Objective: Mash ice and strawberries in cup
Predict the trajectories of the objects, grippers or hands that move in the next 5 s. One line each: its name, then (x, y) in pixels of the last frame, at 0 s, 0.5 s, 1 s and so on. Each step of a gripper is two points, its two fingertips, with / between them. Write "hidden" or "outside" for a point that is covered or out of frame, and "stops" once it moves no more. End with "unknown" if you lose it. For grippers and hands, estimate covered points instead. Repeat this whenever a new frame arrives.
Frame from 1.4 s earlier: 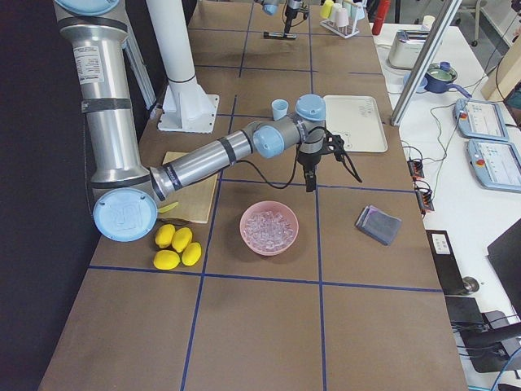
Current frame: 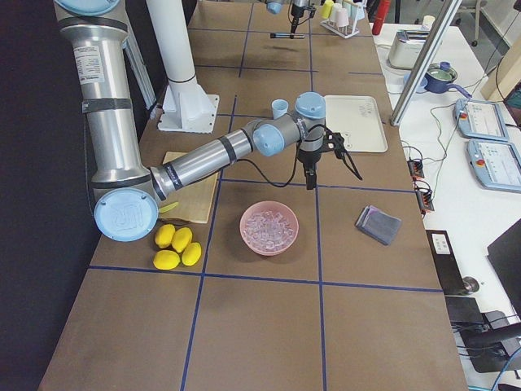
metal muddler with black tip: (287, 36) (293, 43) (299, 51) (298, 60) (294, 70) (290, 80) (286, 85) (283, 90) (282, 92) (282, 91) (286, 84)
robot's left gripper: (293, 36)/(292, 38) (300, 41)/(298, 43) (303, 49)/(300, 50) (302, 61)/(297, 63) (295, 75)/(291, 77) (294, 77)/(289, 79) (287, 82)/(283, 84) (286, 87)/(282, 89) (285, 89)/(280, 91) (285, 89)/(280, 91) (286, 83)/(281, 85)

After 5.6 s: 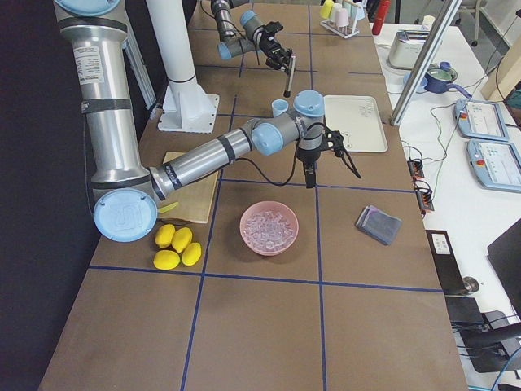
metal muddler with black tip: (290, 76) (297, 73) (302, 65) (300, 46) (294, 35) (287, 33) (279, 30) (279, 32) stops
robot's left gripper: (297, 70)/(292, 72) (307, 68)/(303, 71) (315, 59)/(312, 63) (312, 41)/(311, 43) (292, 31)/(291, 33) (282, 26)/(281, 29) (283, 29)/(282, 33) stops

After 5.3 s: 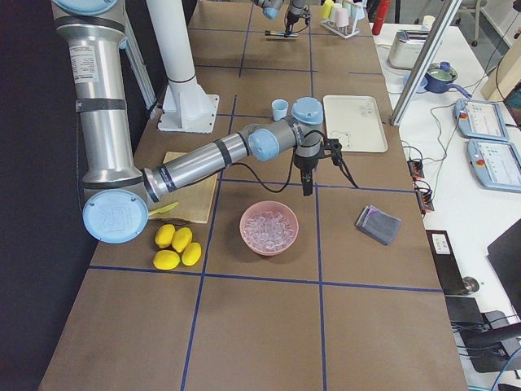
robot's left gripper: (285, 33)/(285, 36) (286, 32)/(286, 38) (289, 28)/(289, 36) (295, 16)/(294, 26) outside/(296, 6) outside outside outside outside outside outside
robot's right gripper: (304, 173)/(306, 194) (304, 173)/(307, 193) (303, 170)/(306, 191) (302, 169)/(305, 190) (302, 185)/(306, 207) (291, 241)/(297, 269) (282, 266)/(287, 296) (284, 265)/(290, 295) (286, 264)/(292, 295) (291, 257)/(297, 288) (291, 247)/(296, 276)

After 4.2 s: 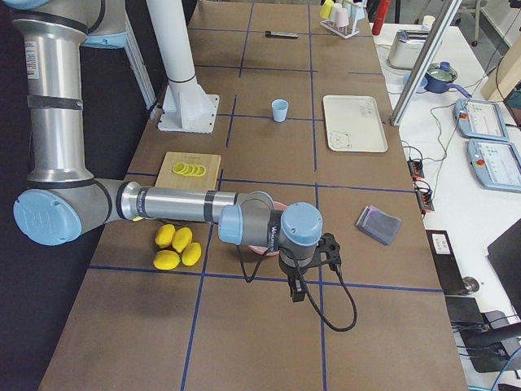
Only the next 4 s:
robot's right gripper: (288, 262)/(295, 293) (292, 254)/(297, 284) (287, 247)/(293, 275) (282, 247)/(289, 275) (283, 247)/(291, 275) (285, 247)/(293, 276) (286, 247)/(294, 275) stops

